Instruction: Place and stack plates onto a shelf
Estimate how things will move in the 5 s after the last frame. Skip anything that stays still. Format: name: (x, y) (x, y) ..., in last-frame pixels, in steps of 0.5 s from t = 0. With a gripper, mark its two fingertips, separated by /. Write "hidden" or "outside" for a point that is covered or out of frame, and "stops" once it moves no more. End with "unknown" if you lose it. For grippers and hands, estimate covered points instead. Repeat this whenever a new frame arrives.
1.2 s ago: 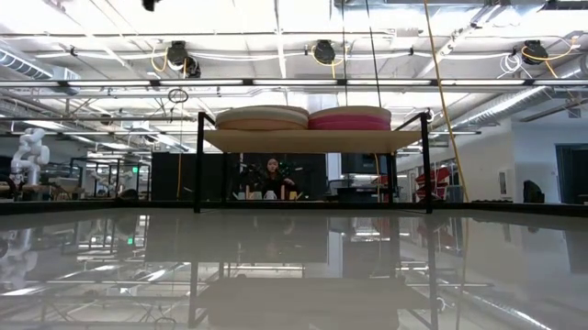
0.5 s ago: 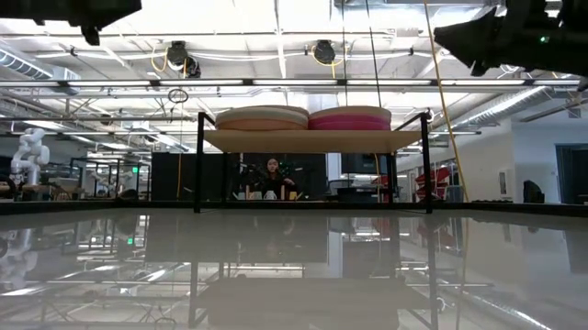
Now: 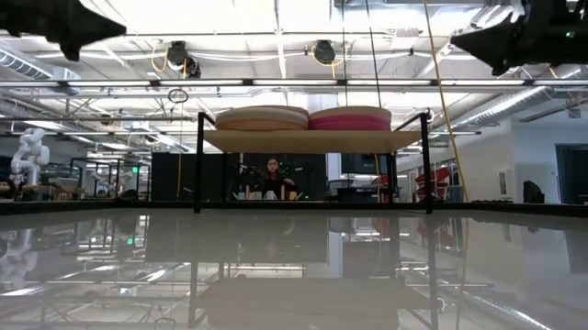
robot's left gripper: (127, 30)/(127, 30) (146, 71)/(146, 70) (156, 101)/(156, 101) stops
robot's right gripper: (452, 36)/(452, 37) (444, 70)/(444, 70) (443, 81)/(443, 81) (443, 101)/(443, 101) stops

